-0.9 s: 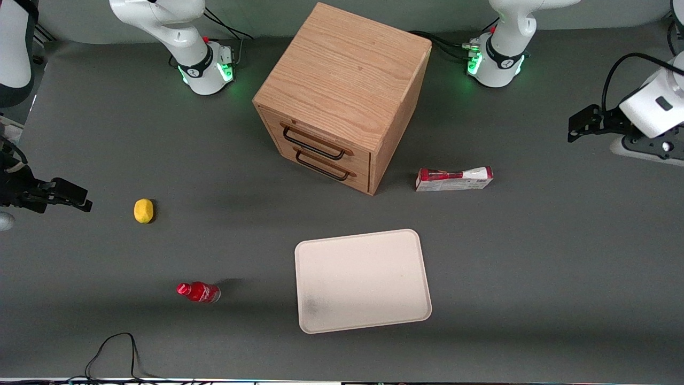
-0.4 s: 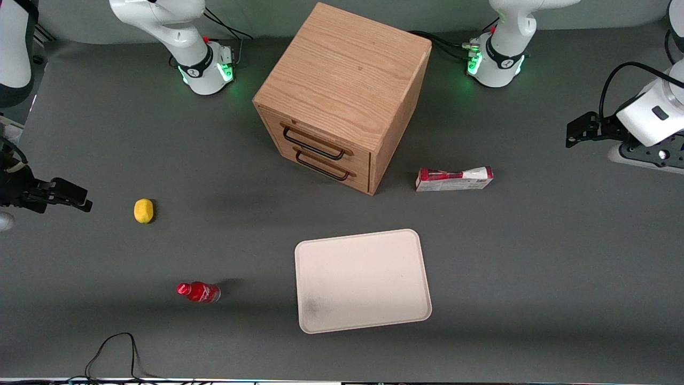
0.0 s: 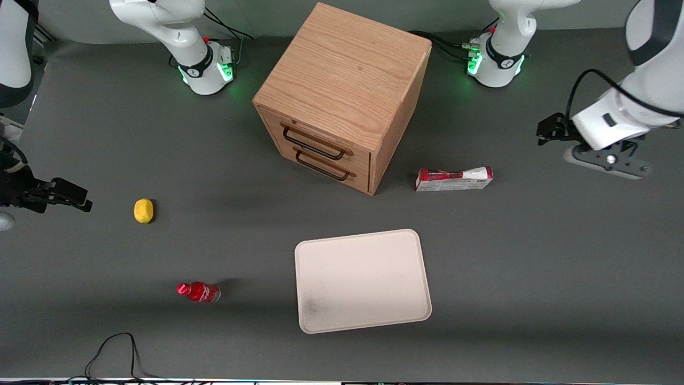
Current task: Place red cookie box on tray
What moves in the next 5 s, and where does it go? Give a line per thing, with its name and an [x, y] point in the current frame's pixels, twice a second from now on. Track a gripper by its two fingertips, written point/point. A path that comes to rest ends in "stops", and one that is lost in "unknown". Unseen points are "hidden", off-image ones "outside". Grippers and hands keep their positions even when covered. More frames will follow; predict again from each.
red cookie box: [454, 179] [454, 179] [454, 179] [454, 179] [454, 179] [454, 179] [462, 186] [463, 197] [448, 226] [434, 257] [426, 268]
gripper: [540, 142]/[580, 153] [531, 145]/[555, 176] [476, 149]/[487, 180] [456, 153]/[466, 180] [449, 160]/[458, 185] [450, 171]/[453, 179] [459, 180]/[459, 180] [473, 185]/[473, 185] [458, 219]/[459, 220] [435, 269]/[436, 269] [427, 270]/[428, 270]

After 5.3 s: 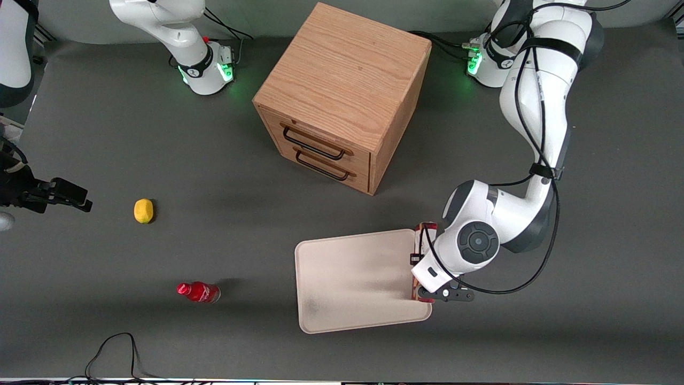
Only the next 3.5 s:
red cookie box: [424, 263] [421, 266] [417, 269] stops
gripper: [427, 265]/[428, 265] [422, 261]/[422, 261] [410, 270]/[411, 270] [414, 274]/[423, 274] [409, 274]/[443, 274] [494, 229]/[533, 223] [586, 141]/[633, 135] [568, 137]/[613, 136]

